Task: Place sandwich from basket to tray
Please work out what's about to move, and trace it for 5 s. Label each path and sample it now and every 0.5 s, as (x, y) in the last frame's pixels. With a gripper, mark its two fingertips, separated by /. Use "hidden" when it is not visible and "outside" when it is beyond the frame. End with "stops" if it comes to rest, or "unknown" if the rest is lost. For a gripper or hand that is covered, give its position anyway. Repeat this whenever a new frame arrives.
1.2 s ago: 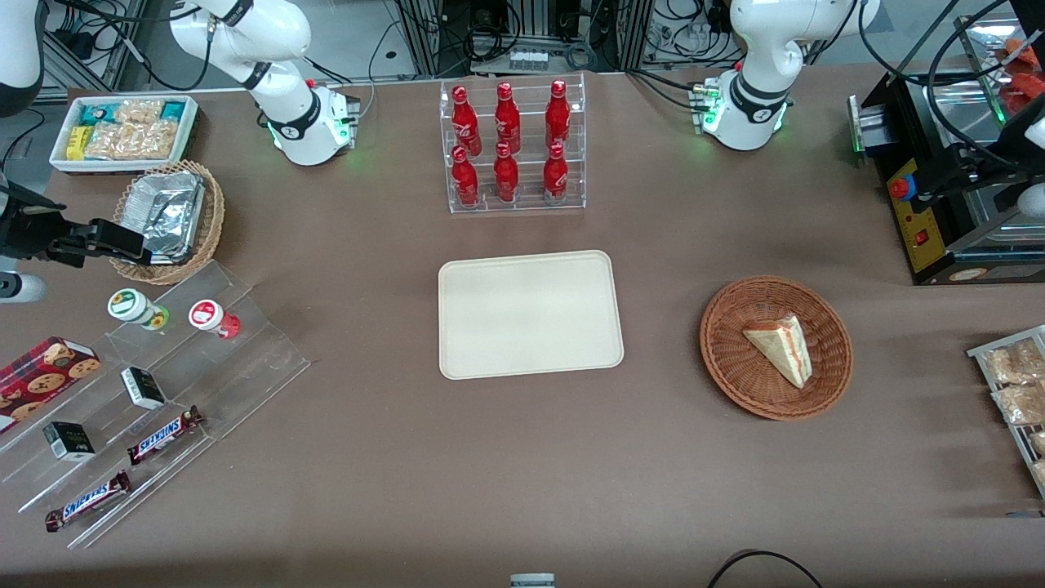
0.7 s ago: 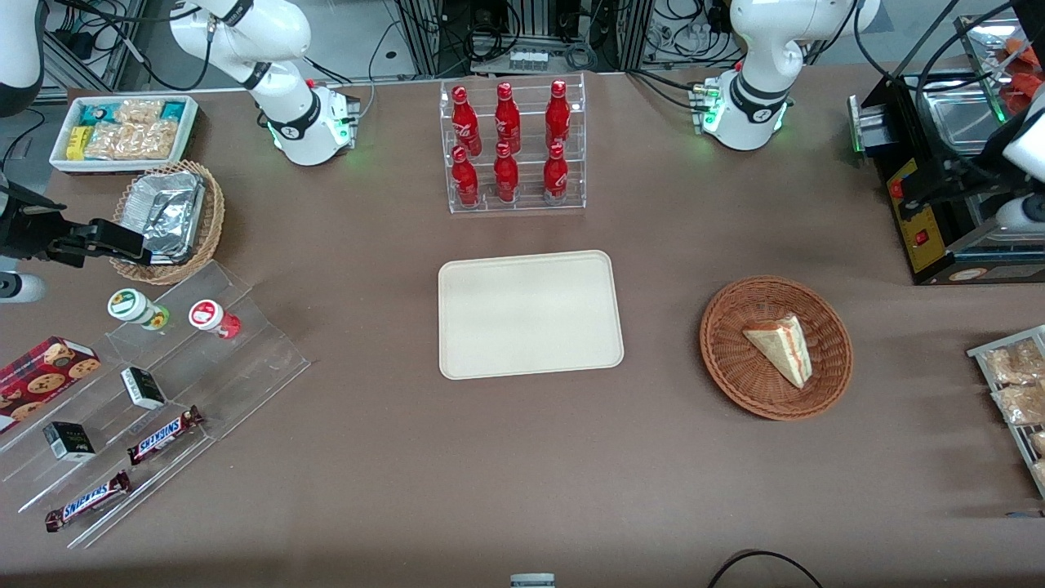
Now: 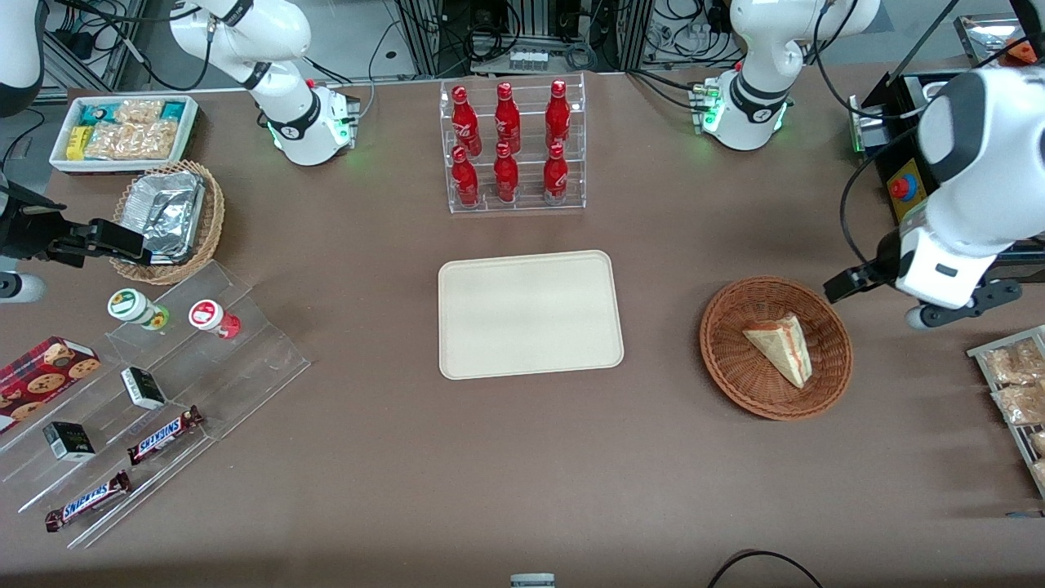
triangular sandwich: (782, 348) (782, 348) (782, 348) (782, 348) (782, 349) (778, 350) (711, 334) (588, 320) (533, 309) (526, 302) (526, 302)
gripper: (833, 296)/(885, 278) (802, 324)/(841, 298) (780, 336)/(816, 312) (772, 341)/(806, 318) (772, 336)/(788, 325) (776, 333)/(785, 329) (705, 306)/(713, 303) (568, 290)/(576, 289) (526, 285)/(533, 285) (523, 282)/(530, 282) (506, 285)/(542, 281)

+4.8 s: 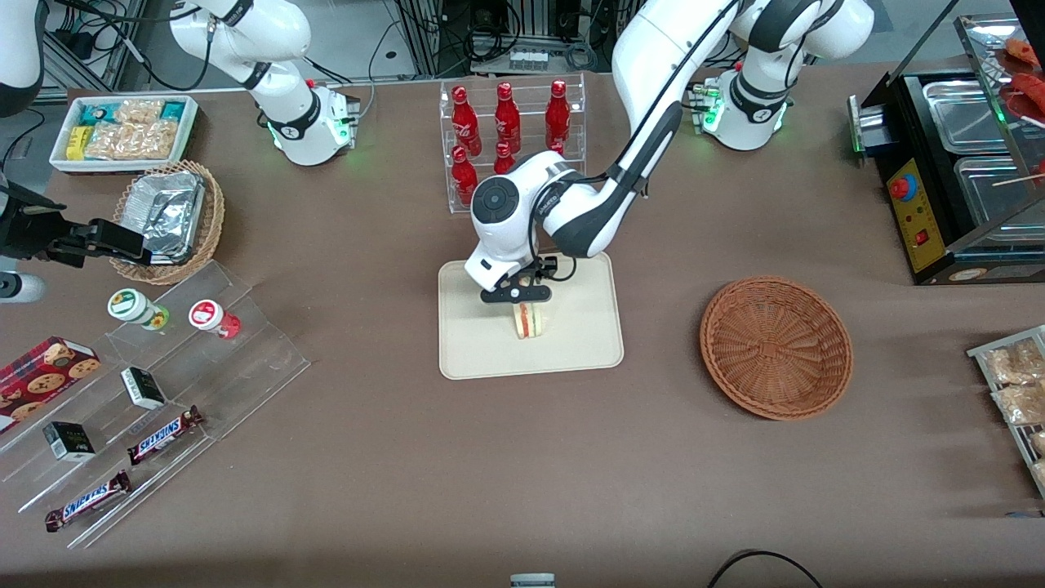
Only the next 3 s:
gripper: (515, 284)/(537, 282) (517, 287)/(565, 277) (623, 261)/(680, 240) (717, 259)/(781, 242) (815, 243)/(882, 232) (842, 224)/(909, 220) (846, 221)/(913, 216)

